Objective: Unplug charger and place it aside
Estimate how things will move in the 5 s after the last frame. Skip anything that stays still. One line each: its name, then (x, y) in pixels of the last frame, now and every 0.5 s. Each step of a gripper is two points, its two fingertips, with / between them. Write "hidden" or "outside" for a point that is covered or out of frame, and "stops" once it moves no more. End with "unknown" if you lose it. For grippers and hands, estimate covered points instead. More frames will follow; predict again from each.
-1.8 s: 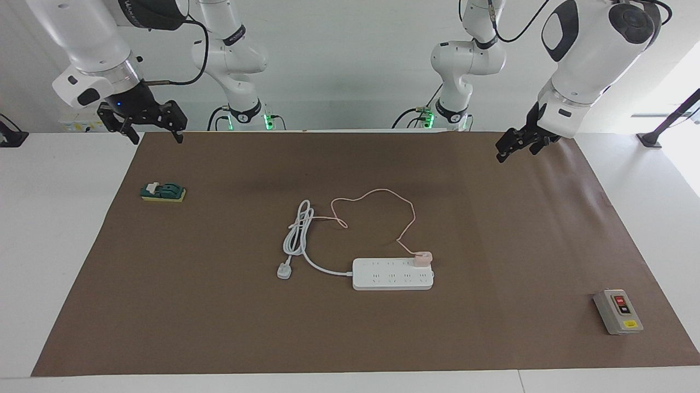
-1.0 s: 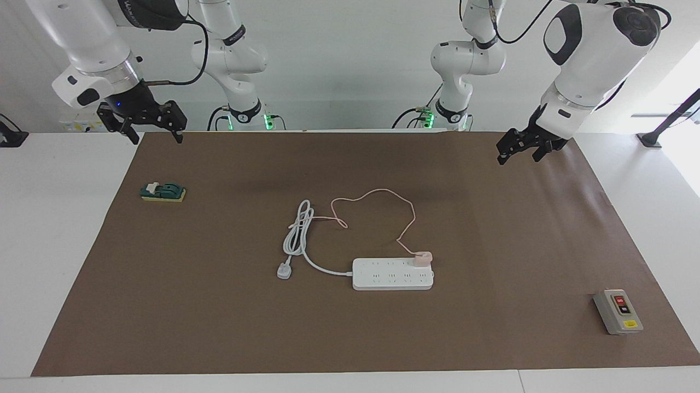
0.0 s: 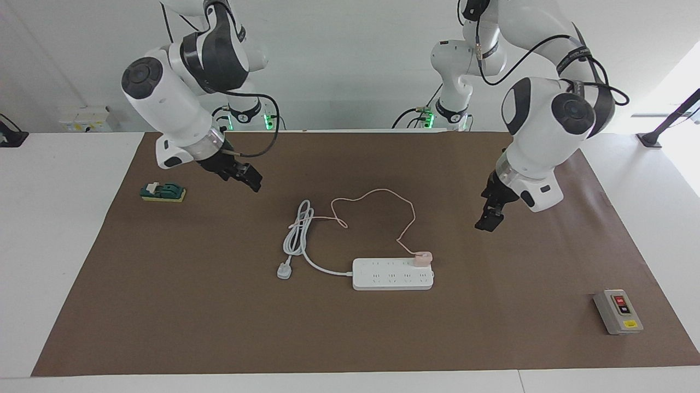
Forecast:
robot's left gripper: (482, 226)/(488, 197) (452, 251)/(446, 221) (428, 258)/(422, 229) (425, 264)/(419, 236) (428, 269)/(422, 241) (427, 270)/(422, 251) (425, 266)/(423, 257) stops
robot's right gripper: (227, 177)/(255, 187) (284, 192)/(301, 212) (330, 210)/(339, 236) (351, 228)/(356, 256) (362, 242)/(367, 271) (365, 250)/(370, 279) (362, 255)/(367, 284) (362, 255)/(368, 285) stops

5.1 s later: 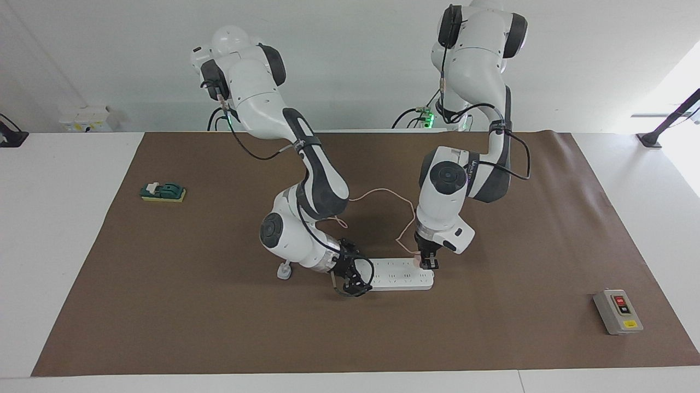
pink charger with cable: (423, 259) (425, 258) (441, 252) (467, 233) (495, 215) (506, 209) (497, 207) stops
robot's left gripper: (425, 266)/(423, 257) (426, 266)/(424, 256) (441, 260)/(440, 250) (465, 240)/(469, 232) (495, 218)/(502, 212) (506, 210)/(513, 206) (527, 199)/(549, 189) (545, 192)/(569, 183) (561, 177)/(586, 167) (551, 179)/(582, 172) (536, 164)/(568, 160)
robot's right gripper: (363, 261)/(369, 288) (363, 261)/(369, 288) (363, 261)/(369, 288) (363, 261)/(369, 288) (363, 261)/(369, 288) (363, 262)/(369, 290) (364, 261)/(370, 289) (363, 253)/(369, 281) (346, 236)/(352, 265) (292, 218)/(307, 243) (231, 203)/(257, 216)

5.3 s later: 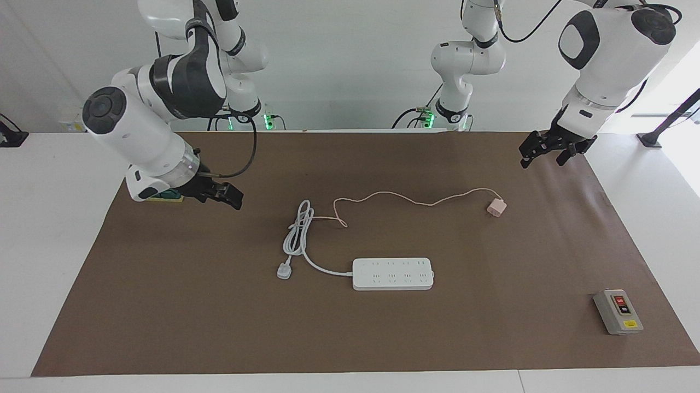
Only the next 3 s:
robot's left gripper: (526, 165)/(560, 162) (519, 153)/(552, 151) (518, 147)/(551, 145) (520, 151)/(554, 149) stops
robot's right gripper: (205, 199)/(237, 206) (150, 179)/(190, 175) (143, 147)/(183, 142) (139, 147)/(179, 143) (139, 146)/(178, 141) stops

